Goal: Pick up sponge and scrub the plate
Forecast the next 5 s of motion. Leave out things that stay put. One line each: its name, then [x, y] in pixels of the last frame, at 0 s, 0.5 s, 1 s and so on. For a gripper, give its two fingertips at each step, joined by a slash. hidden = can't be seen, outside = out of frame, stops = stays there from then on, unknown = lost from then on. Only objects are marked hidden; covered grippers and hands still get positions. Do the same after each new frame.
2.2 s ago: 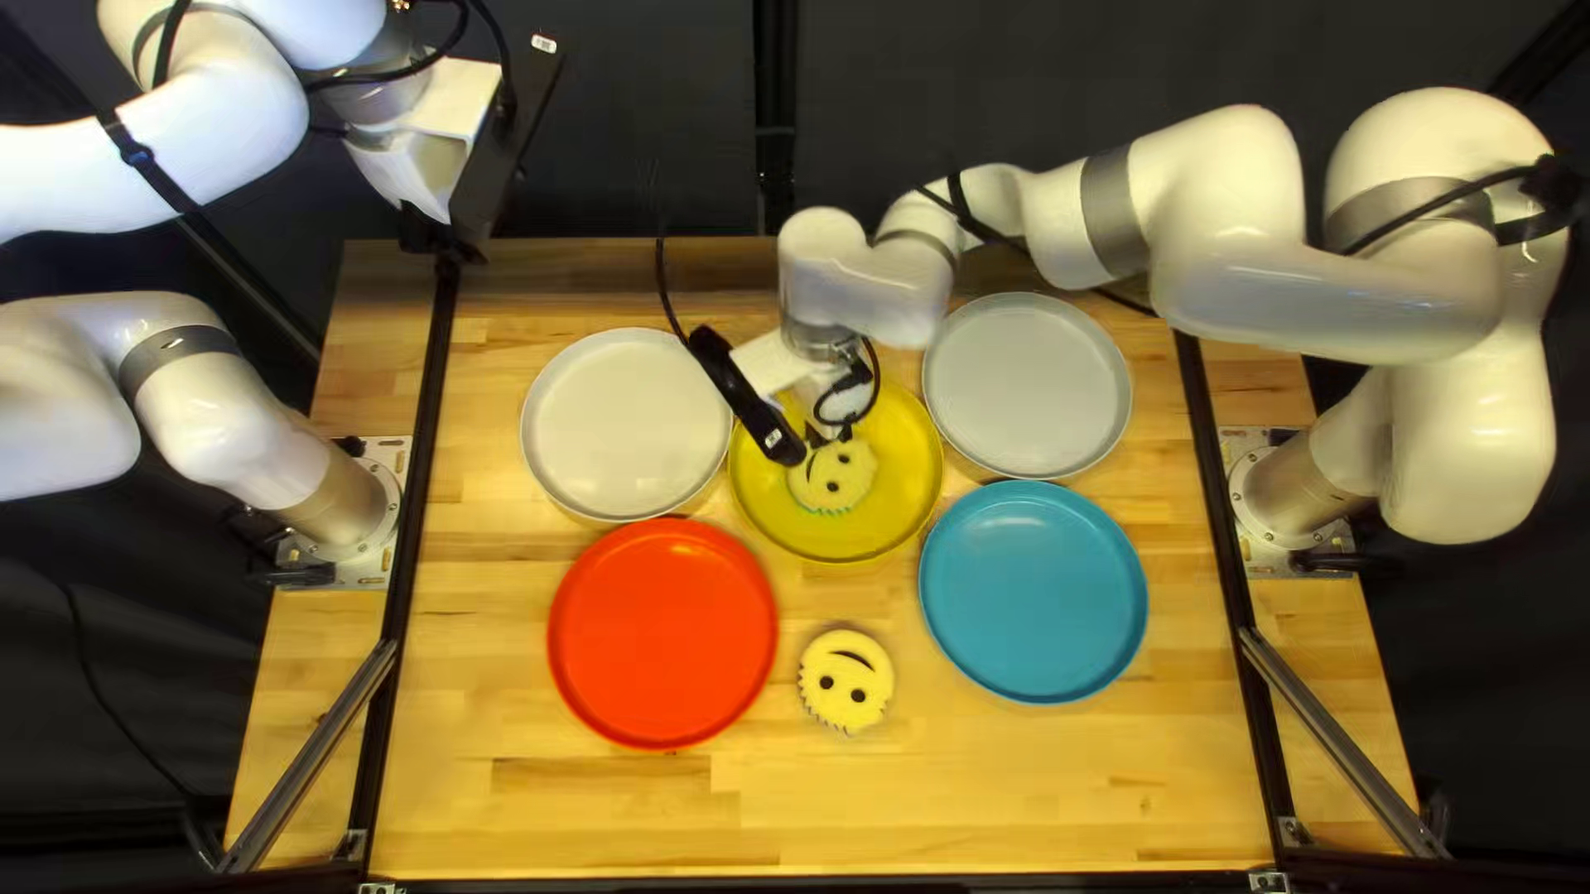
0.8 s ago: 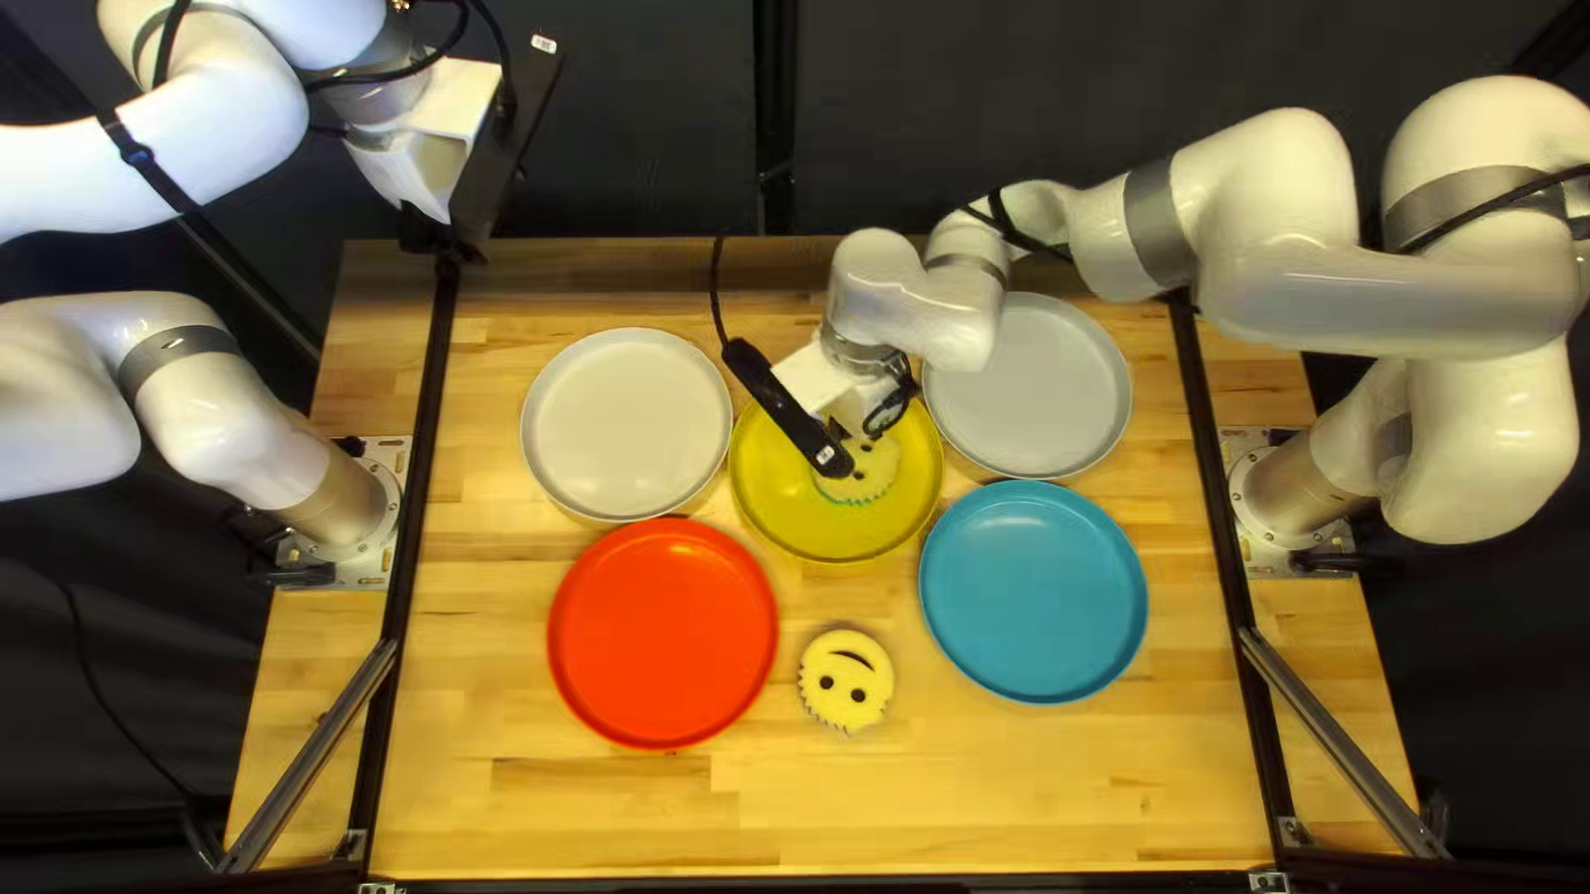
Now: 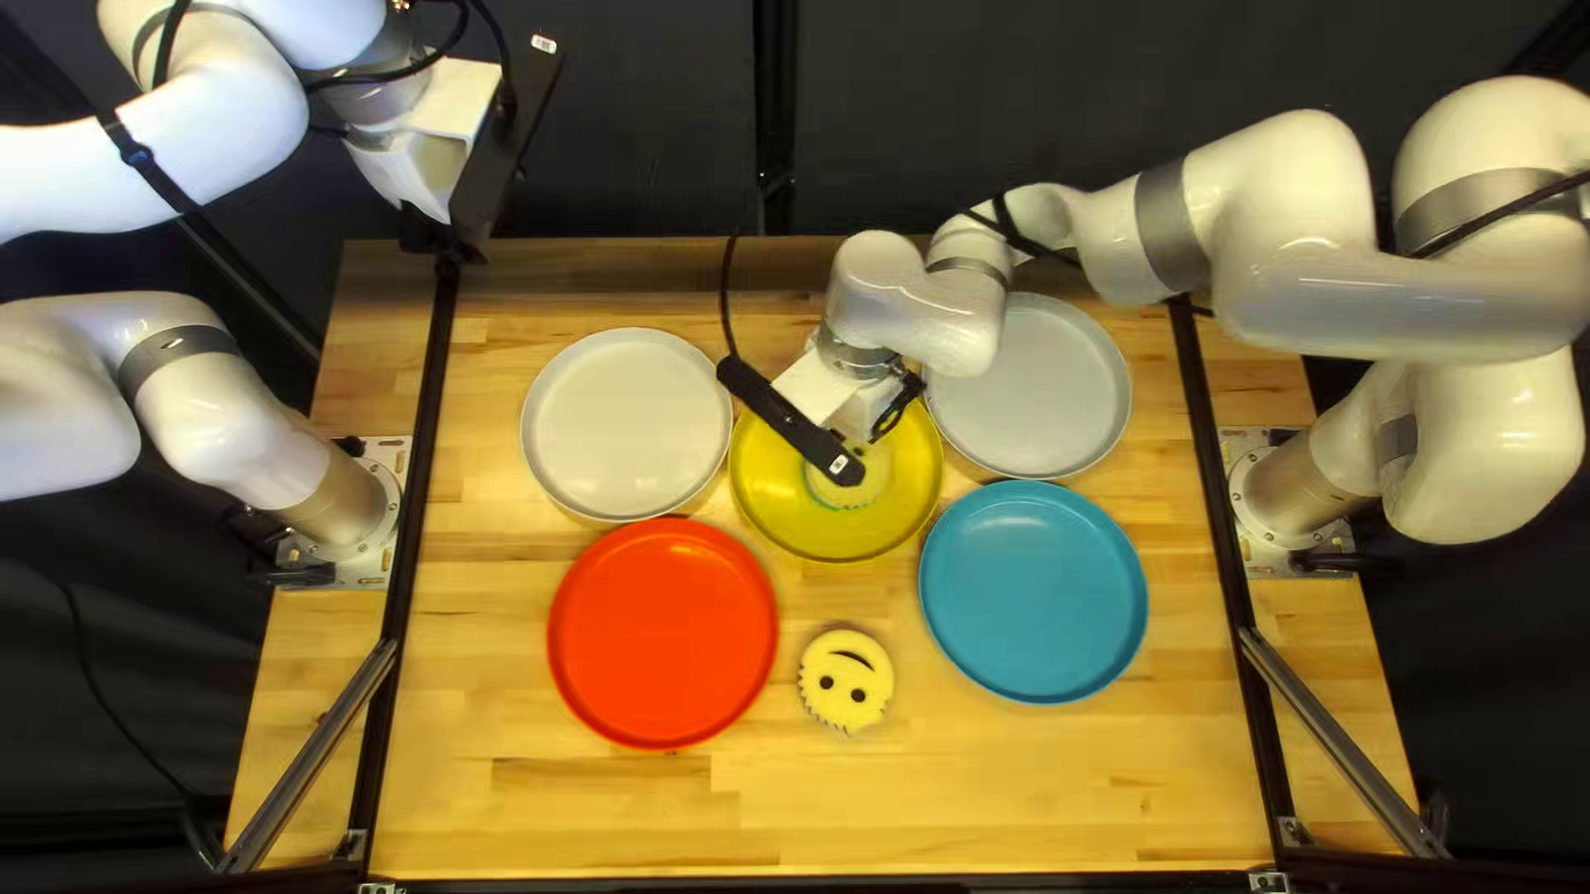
yellow smiley sponge: [845, 467] [853, 487] [862, 507] [864, 496] [866, 486] [858, 471] [804, 457] [846, 453] [860, 443] [817, 428] [852, 429]
robot's right gripper: [836, 433]/[836, 433] [813, 468]/[813, 468] [847, 468]/[847, 468] [792, 446]/[792, 446] [824, 452]/[824, 452] [847, 434]/[847, 434] [778, 419]/[778, 419] [845, 422]/[845, 422] [845, 409]/[845, 409] [803, 395]/[803, 395] [853, 393]/[853, 393]

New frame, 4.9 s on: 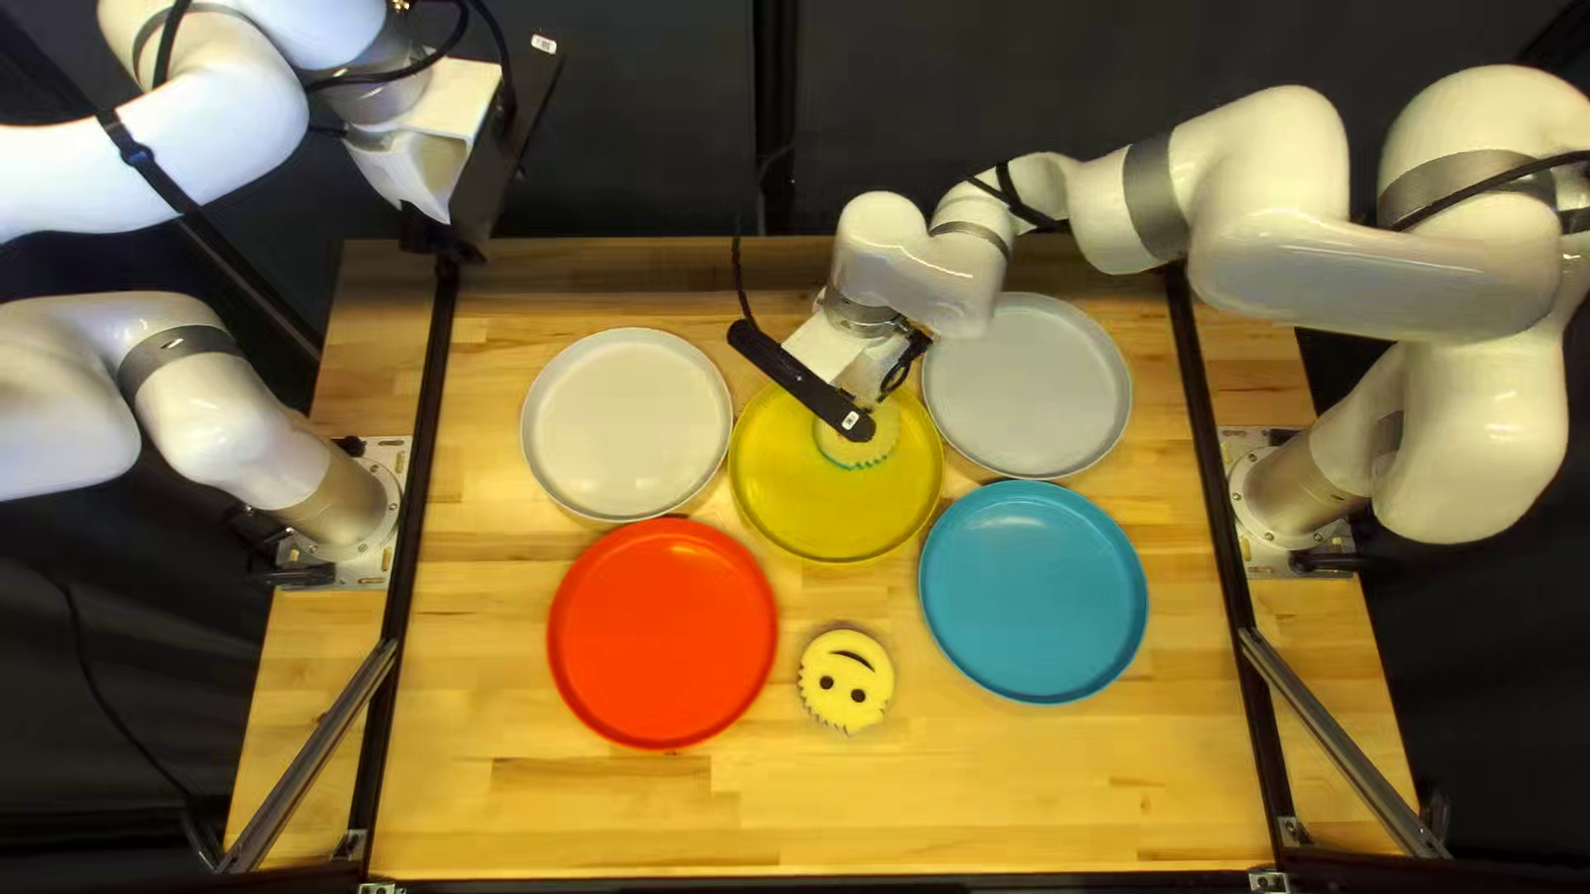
yellow smiley sponge: [855, 430] [840, 422] [830, 425] [829, 433] [828, 442] [857, 448] [852, 453] [813, 463] [840, 465] [864, 465] [809, 493]
robot's right gripper: [844, 394]/[844, 394] [833, 390]/[833, 390] [817, 394]/[817, 394] [860, 399]/[860, 399] [789, 415]/[789, 415] [851, 417]/[851, 417] [854, 421]/[854, 421] [783, 431]/[783, 431] [824, 435]/[824, 435] [852, 432]/[852, 432] [789, 458]/[789, 458]

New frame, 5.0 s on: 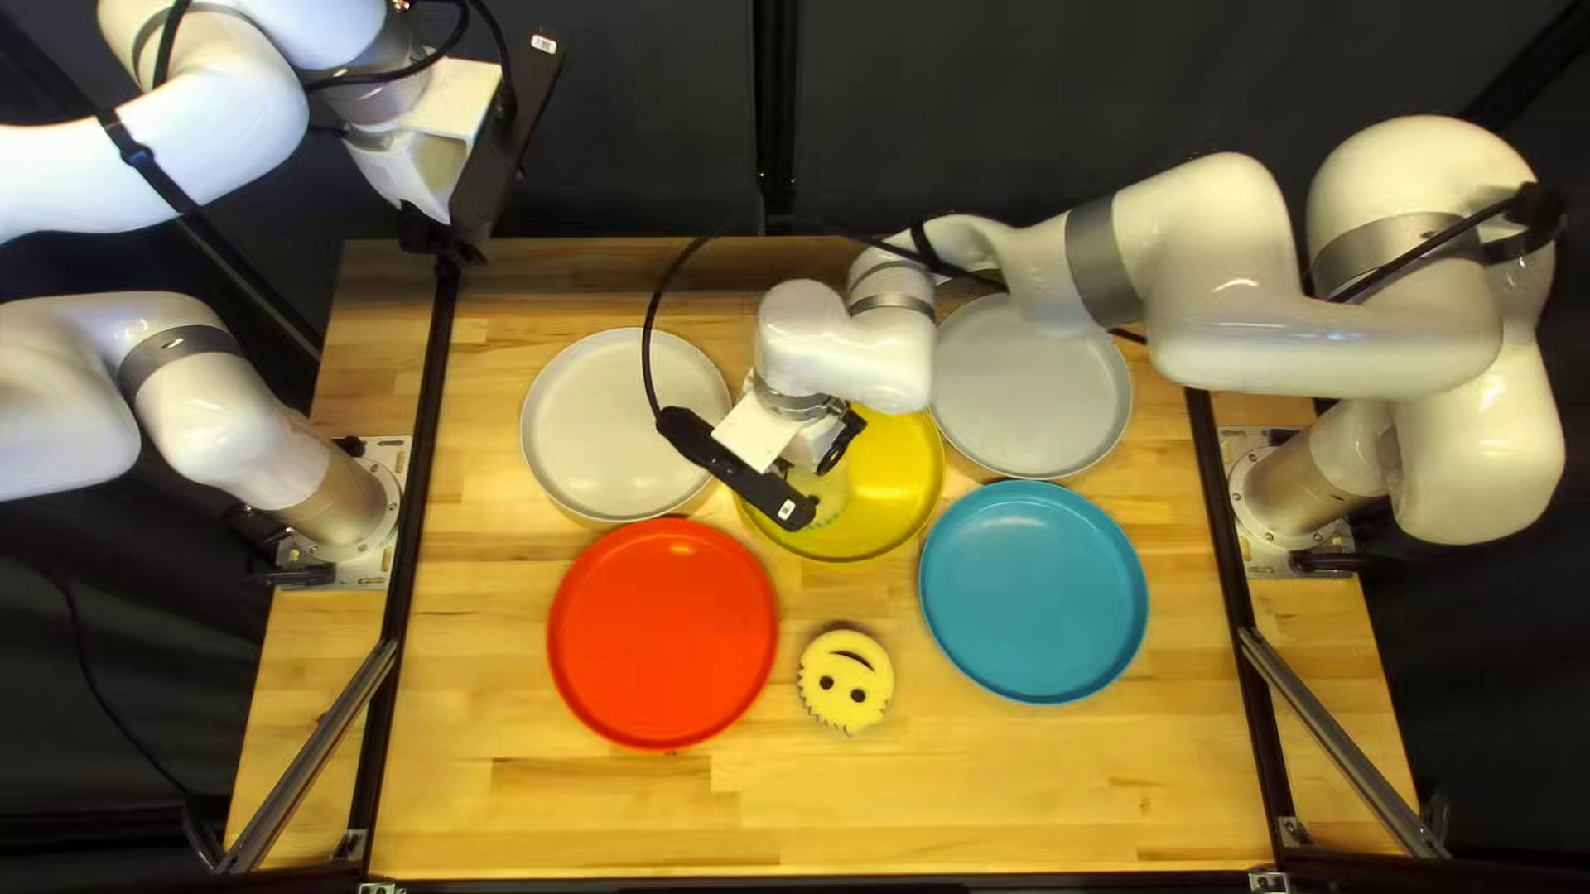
yellow smiley sponge: [805, 492] [849, 511] [830, 491] [832, 472] [859, 456] [841, 439] [826, 426] [841, 438] [860, 464] [869, 478] [872, 485]
robot's right gripper: [790, 455]/[790, 455] [833, 479]/[833, 479] [857, 459]/[857, 459] [778, 439]/[778, 439] [826, 436]/[826, 436] [843, 400]/[843, 400] [797, 392]/[797, 392] [847, 394]/[847, 394] [858, 458]/[858, 458] [852, 405]/[852, 405] [858, 421]/[858, 421]

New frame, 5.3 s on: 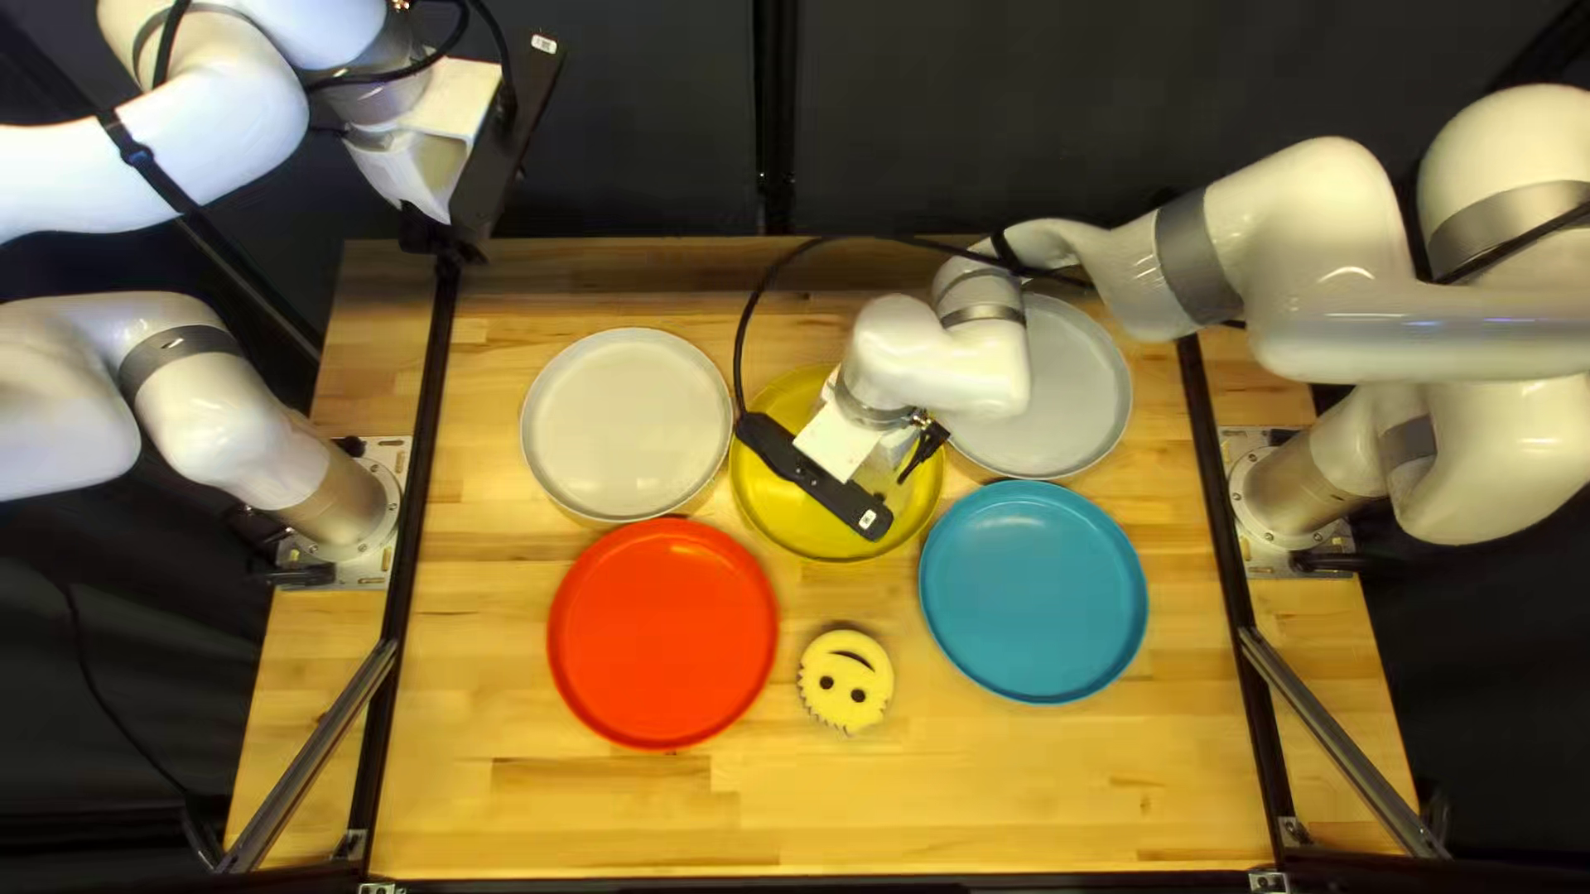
yellow smiley sponge: [874, 489] [845, 455] [845, 448] [842, 494] [830, 445] [812, 462] [803, 451] [818, 400] [841, 349] [857, 313] [856, 312]
robot's right gripper: [854, 453]/[854, 453] [825, 408]/[825, 408] [829, 414]/[829, 414] [825, 462]/[825, 462] [814, 385]/[814, 385] [798, 436]/[798, 436] [784, 423]/[784, 423] [819, 364]/[819, 364] [854, 273]/[854, 273] [901, 276]/[848, 234] [1033, 220]/[984, 174]

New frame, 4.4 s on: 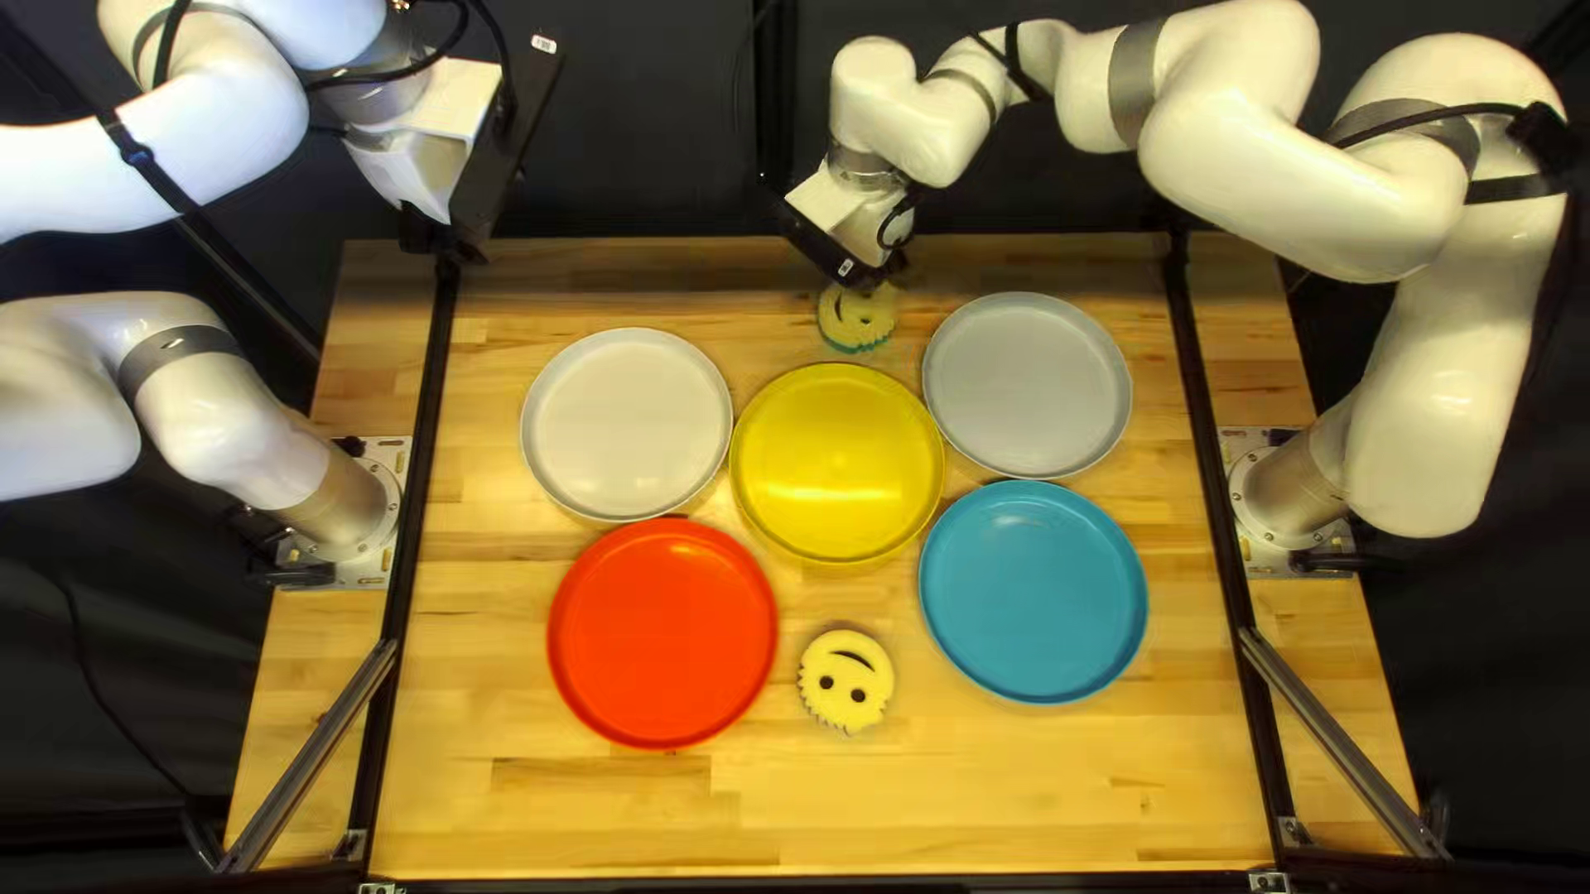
robot's left gripper: [505, 174]/[466, 256] [505, 174]/[466, 256] [505, 174]/[466, 256] [505, 174]/[466, 256] [505, 174]/[466, 256] [505, 174]/[466, 256] [548, 204]/[507, 286] [690, 358]/[642, 442] [709, 380]/[660, 465] [793, 568]/[734, 651] [812, 607]/[754, 692]
robot's right gripper: [888, 284]/[835, 242] [1001, 231]/[952, 187] [1127, 203]/[1085, 146] [1205, 216]/[1179, 142] stops

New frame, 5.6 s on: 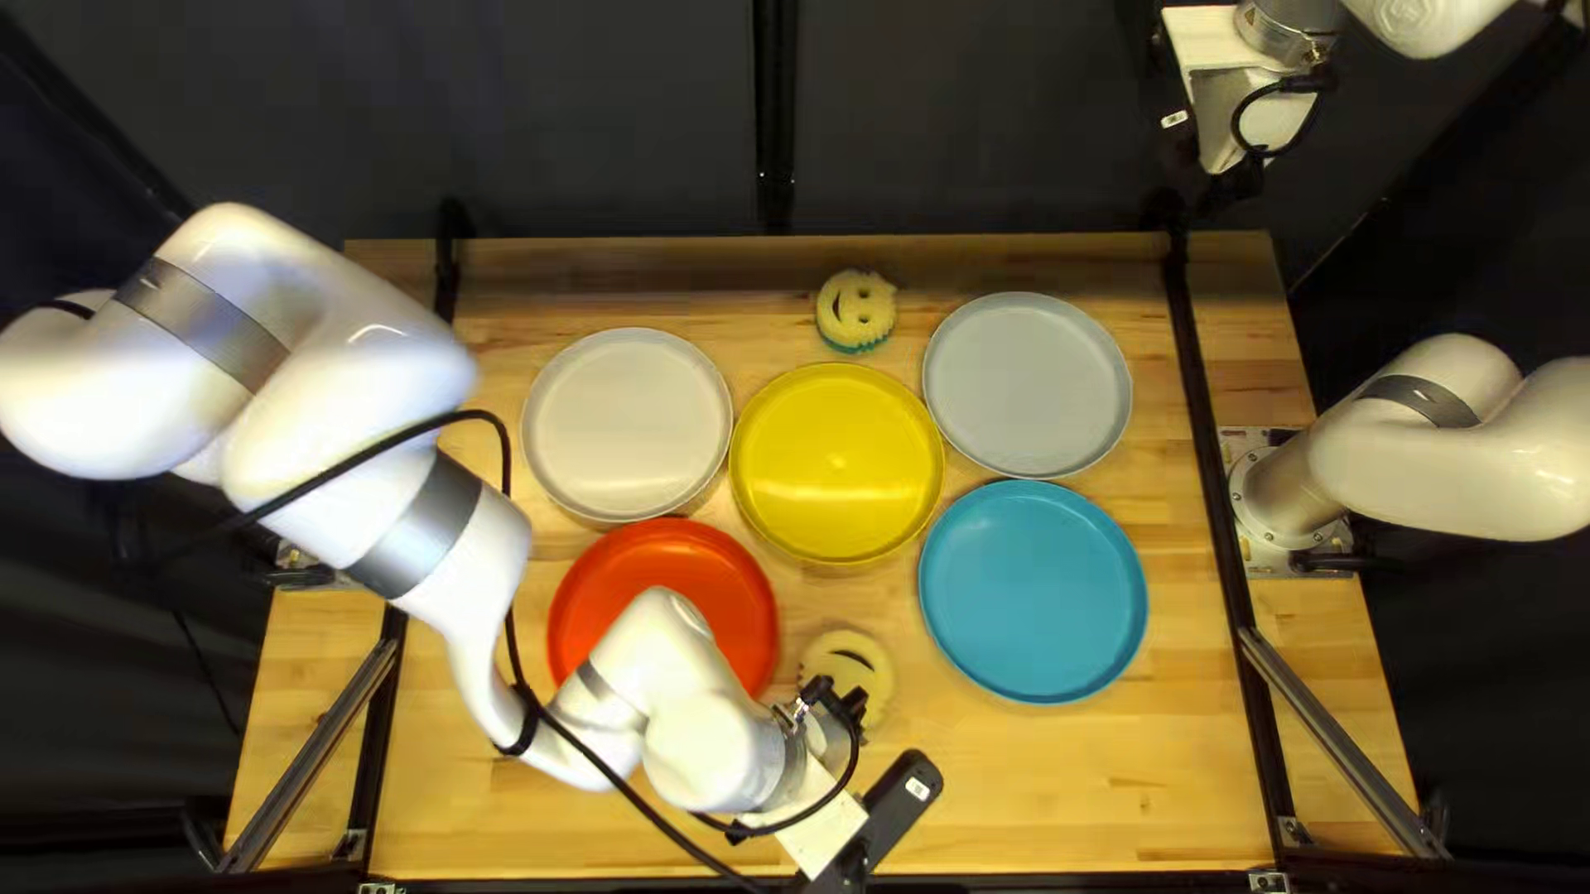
yellow smiley sponge: [845, 678] [845, 678] [845, 678] [845, 678] [845, 678] [845, 678] [836, 680] [827, 683] [818, 685] [742, 662] [701, 646]
robot's left gripper: [847, 729]/[783, 801] [844, 703]/[783, 767] [835, 679]/[775, 743] [833, 682]/[772, 747] [832, 682]/[771, 748] [830, 680]/[770, 746] [845, 667]/[786, 731] [818, 698]/[818, 698] [793, 705]/[793, 705] [719, 686]/[719, 686] [702, 674]/[702, 674]

